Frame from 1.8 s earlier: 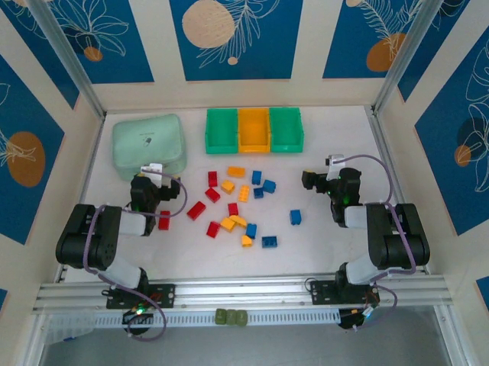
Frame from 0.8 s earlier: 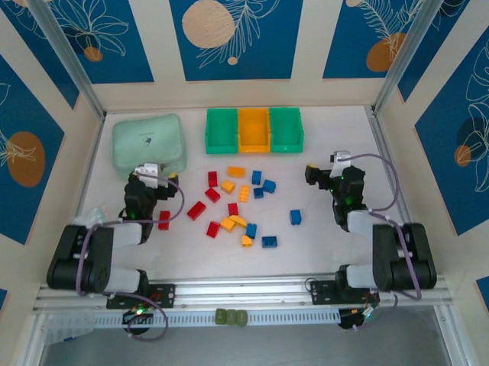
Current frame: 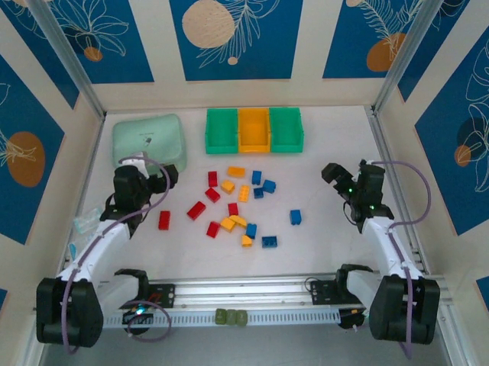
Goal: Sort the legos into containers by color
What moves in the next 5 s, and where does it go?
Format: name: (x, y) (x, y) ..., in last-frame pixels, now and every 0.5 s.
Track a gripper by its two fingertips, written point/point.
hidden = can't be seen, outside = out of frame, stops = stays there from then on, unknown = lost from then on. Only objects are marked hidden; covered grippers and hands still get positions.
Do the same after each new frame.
red lego brick: (212, 179) (212, 179) (212, 179) (212, 179) (210, 177) (208, 175) hidden (219, 137) hidden (220, 139) (220, 139)
robot's left gripper: (147, 174)/(171, 167) (177, 186)/(202, 184) (196, 181)/(217, 181) (203, 174)/(220, 175) (207, 177)/(216, 178) (206, 167)/(213, 167) (213, 128)/(220, 128) (213, 124)/(225, 125) (212, 141)/(226, 140) (200, 188)/(216, 186) (203, 195)/(219, 194)
robot's right gripper: (329, 170)/(348, 185) (285, 177)/(308, 183) (258, 183)/(282, 187) (256, 182)/(280, 184) (254, 183)/(278, 185) (257, 177)/(281, 180) (262, 164)/(286, 168) (262, 162)/(285, 165) (259, 170)/(283, 172) (249, 191)/(273, 191) (249, 191)/(272, 192)

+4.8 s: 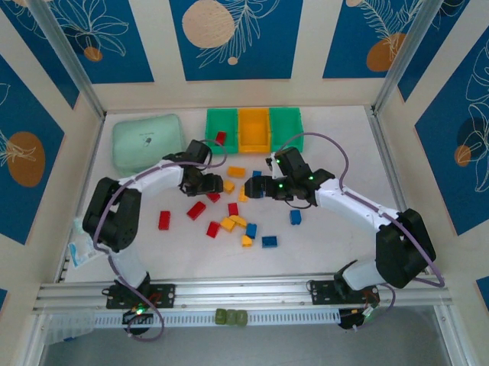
red lego brick: (212, 195) (214, 193) (213, 193) (212, 180) hidden (216, 142) hidden (216, 143) stops
red lego brick: (233, 210) (233, 210) (233, 210) (233, 210) (233, 210) (233, 210) (233, 210) (233, 210) (233, 210) (228, 211) (229, 197)
robot's left gripper: (202, 192)/(219, 190) (206, 195)/(221, 194) (209, 193)/(219, 193) (211, 184)/(216, 184) (212, 137)/(217, 136) (215, 126)/(226, 126) (209, 145)/(221, 145) (216, 199)/(231, 198) (226, 206)/(242, 206) (226, 207)/(236, 207) (226, 190)/(235, 191)
robot's right gripper: (249, 191)/(272, 192) (249, 192)/(272, 192) (249, 191)/(273, 192) (252, 188)/(275, 190) (258, 168)/(280, 172) (259, 161)/(282, 166) (258, 168)/(281, 172) (258, 194)/(280, 197) (265, 196)/(286, 202) (267, 195)/(287, 201) (265, 188)/(285, 194)

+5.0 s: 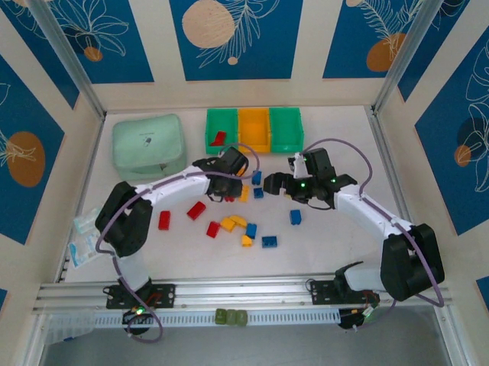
red lego brick: (229, 197) hidden (227, 135) (228, 134) (228, 134) (228, 134) (228, 134) (228, 134) (228, 134) hidden hidden
red lego brick: (196, 210) (196, 210) (196, 210) (196, 210) (196, 210) (196, 211) (196, 212) hidden hidden (220, 141) (220, 141)
robot's left gripper: (226, 189)/(235, 190) (220, 136)/(228, 136) (216, 123)/(228, 123) (214, 131)/(228, 131) (198, 189)/(215, 189) (190, 210)/(209, 211) (193, 215)/(202, 216) (201, 182)/(208, 183) (219, 129)/(227, 129) (215, 133)/(228, 133) (200, 191)/(216, 192)
robot's right gripper: (265, 188)/(285, 193) (265, 169)/(286, 176) (267, 162)/(287, 169) (261, 172)/(282, 177) (249, 199)/(270, 201) (244, 203)/(265, 205) (245, 201)/(266, 203) (256, 186)/(276, 191) (262, 170)/(282, 176) (261, 168)/(281, 173) (250, 193)/(271, 195)

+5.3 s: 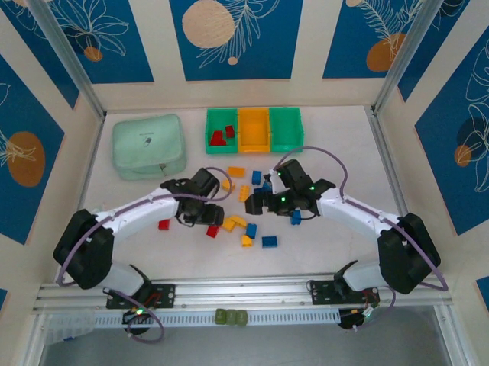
red lego brick: (213, 230) (213, 230) (214, 230) (215, 230) (214, 228) (214, 226) (216, 201) hidden hidden (219, 123) (219, 123)
robot's left gripper: (201, 218)/(217, 220) (203, 228)/(219, 229) (212, 225)/(224, 226) (210, 227)/(224, 229) (207, 231)/(219, 234) (207, 231)/(216, 233) (209, 207)/(217, 208) (217, 141)/(225, 141) (217, 126)/(229, 126) (194, 161)/(209, 160) (162, 218)/(180, 216)
robot's right gripper: (249, 209)/(270, 209) (250, 210)/(272, 211) (250, 210)/(272, 210) (250, 209)/(272, 209) (250, 208)/(272, 209) (251, 207)/(273, 208) (253, 191)/(275, 193) (263, 171)/(285, 175) (264, 164)/(285, 169) (249, 179)/(270, 179) (238, 202)/(259, 200)

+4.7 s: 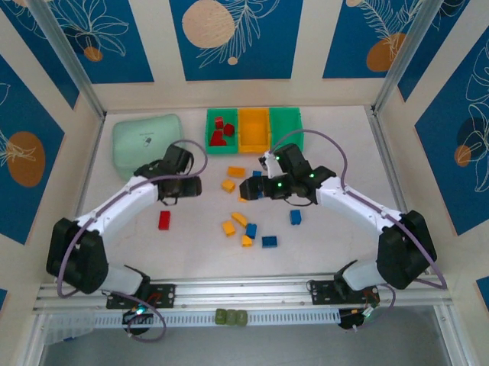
red lego brick: (164, 220) (164, 220) hidden hidden hidden hidden hidden (230, 136) stops
robot's left gripper: (180, 189)/(196, 188) (160, 227)/(178, 224) (159, 223)/(176, 219) (157, 222)/(174, 217) (164, 222)/(173, 219) (180, 193)/(188, 190) (215, 136)/(224, 134) (214, 136)/(228, 134) (190, 174)/(214, 170) (176, 201)/(200, 194) (173, 203)/(198, 194)
robot's right gripper: (242, 193)/(264, 192) (237, 202)/(259, 200) (238, 201)/(259, 200) (238, 202)/(259, 200) (238, 199)/(260, 198) (252, 183)/(272, 186) (262, 173)/(283, 178) (255, 168)/(278, 167) (232, 181)/(250, 174) (225, 191)/(241, 181) (226, 190)/(234, 183)

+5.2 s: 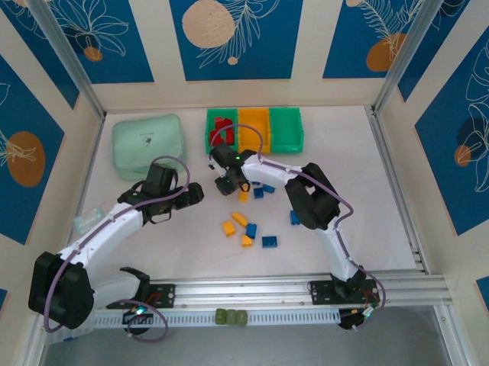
long yellow lego brick: hidden (236, 172) (236, 172) (236, 172) (236, 172) hidden hidden hidden (255, 135) stops
robot's left gripper: (173, 202)/(198, 193) (179, 193)/(203, 184) (186, 185)/(209, 176) (184, 186)/(207, 177) (177, 198)/(200, 189) (175, 200)/(199, 191) (178, 199)/(201, 190) (190, 192)/(212, 184) (194, 184)/(215, 175) (187, 196)/(209, 187) (181, 206)/(203, 198)
robot's right gripper: (226, 189)/(232, 184) (231, 158)/(238, 154) (249, 131)/(259, 128) (239, 155)/(254, 149) (230, 173)/(247, 162) (231, 175)/(243, 166) (235, 173)/(240, 169) (246, 128)/(252, 124) (247, 131)/(259, 126) (236, 164)/(252, 159) (238, 190)/(256, 189)

